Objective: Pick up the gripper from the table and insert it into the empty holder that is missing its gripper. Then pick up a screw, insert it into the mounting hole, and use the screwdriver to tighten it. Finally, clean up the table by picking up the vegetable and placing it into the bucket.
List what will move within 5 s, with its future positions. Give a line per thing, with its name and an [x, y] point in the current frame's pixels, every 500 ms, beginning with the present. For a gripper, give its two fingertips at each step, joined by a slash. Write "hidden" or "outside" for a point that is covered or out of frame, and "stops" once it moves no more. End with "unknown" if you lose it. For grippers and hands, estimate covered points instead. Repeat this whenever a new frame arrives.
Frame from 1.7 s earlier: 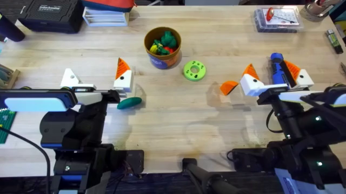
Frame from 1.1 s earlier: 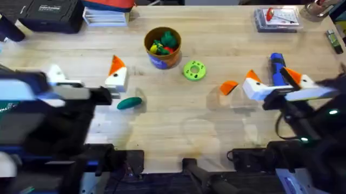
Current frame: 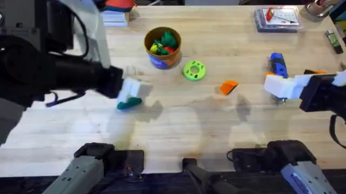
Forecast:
left gripper: [125, 51]/[146, 91] [132, 22]/[171, 58] [129, 1]/[184, 44] [127, 34]/[181, 73] [133, 64]/[180, 98] [144, 76]/[183, 109] [149, 81]/[185, 115] stops
right gripper: [265, 74]/[305, 71] [263, 87]/[302, 85] [261, 95]/[300, 93] [261, 95]/[300, 93] [261, 95]/[300, 93] [261, 95]/[300, 93] [261, 94]/[300, 92] [262, 92]/[300, 89] [263, 89]/[301, 86] [255, 82]/[291, 79] [233, 87]/[264, 82]

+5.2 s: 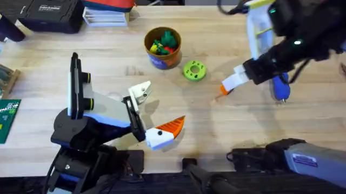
orange gripper finger: [229, 87] [229, 87] [229, 86] [228, 79] [199, 70] [165, 88] [161, 92] [158, 94] [154, 89] [148, 88] [143, 87]
left gripper: [150, 82]/[185, 116] [150, 82]/[185, 116] [150, 82]/[185, 116] [150, 82]/[185, 116] [150, 82]/[185, 116] [150, 82]/[185, 116] [148, 80]/[184, 113] [149, 81]/[184, 114] [146, 79]/[183, 111] [146, 79]/[183, 110] [142, 76]/[180, 104]
right gripper: [221, 92]/[249, 86] [219, 95]/[240, 87] [224, 91]/[231, 88] [224, 82]/[230, 81] [195, 73]/[199, 74] [162, 91]/[169, 92] [164, 93]/[169, 95] [162, 94]/[167, 96] [158, 87]/[163, 91] [152, 85]/[157, 89] [145, 84]/[151, 88]

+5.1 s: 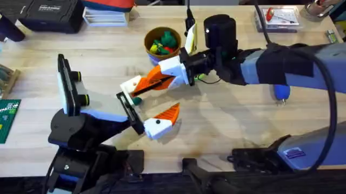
orange gripper finger: [142, 86] [140, 85] [139, 84] [138, 84] [144, 86] [147, 87] [149, 88] [151, 90] stops
left gripper: [141, 75]/[180, 102] [138, 75]/[178, 99] [136, 74]/[176, 97] [136, 74]/[176, 96] [156, 79]/[180, 103] [163, 82]/[182, 107] [165, 84]/[183, 109] [167, 87]/[184, 112] stops
right gripper: [144, 84]/[149, 88] [141, 82]/[147, 86] [138, 81]/[144, 85] [137, 80]/[143, 85] [141, 76]/[151, 85] [152, 66]/[167, 75] [164, 55]/[185, 62] [177, 44]/[202, 48] [182, 53]/[203, 54] [185, 68]/[200, 65] [188, 72]/[197, 68]

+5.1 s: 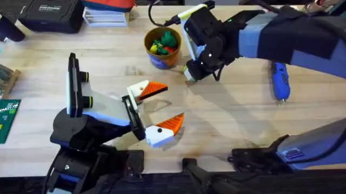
right gripper: [189, 71]/[196, 68] [192, 67]/[195, 66] [195, 61]/[197, 60] [170, 73]/[173, 72] [145, 85]/[149, 84] [141, 87]/[144, 86] [140, 87]/[143, 86] [139, 87]/[144, 85] [138, 85]/[147, 82] [136, 83]/[149, 78] [135, 81]/[152, 74]

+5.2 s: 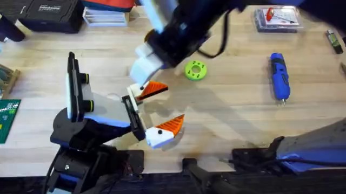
orange gripper finger: [152, 89] [152, 89] [152, 89] [159, 99] [161, 102] stops
small black screw: [142, 88] [142, 88] [142, 88] [146, 99] [148, 102] stops
blue electric screwdriver: [280, 77] [280, 77] [280, 77] [280, 77] [280, 77] [280, 77] [280, 77] [280, 77] [279, 76] [281, 70] [287, 56]
left gripper: [168, 87]/[184, 114] [168, 87]/[184, 114] [168, 87]/[184, 114] [174, 97]/[178, 103] [176, 99]/[176, 101] stops
right gripper: [134, 80]/[152, 73] [178, 80]/[200, 68] [206, 86]/[229, 71] [207, 86]/[231, 73] [205, 86]/[229, 72] [239, 60]/[269, 54] [264, 50]/[298, 49] [261, 66]/[293, 64] [263, 71]/[287, 70] [273, 59]/[289, 61] [285, 40]/[299, 41]

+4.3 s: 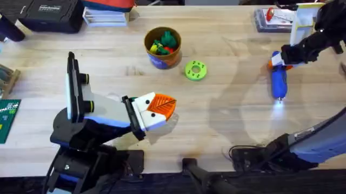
blue electric screwdriver: [278, 75] [284, 62] [290, 48] [281, 37] [211, 39] [176, 43] [163, 46] [151, 50] stops
right gripper: [269, 67]/[285, 68] [280, 48]/[295, 49] [292, 28]/[305, 29] [286, 13]/[298, 13] [207, 18]/[223, 11] [168, 27]/[185, 14] [153, 38]/[172, 22] [138, 50]/[158, 30] stops

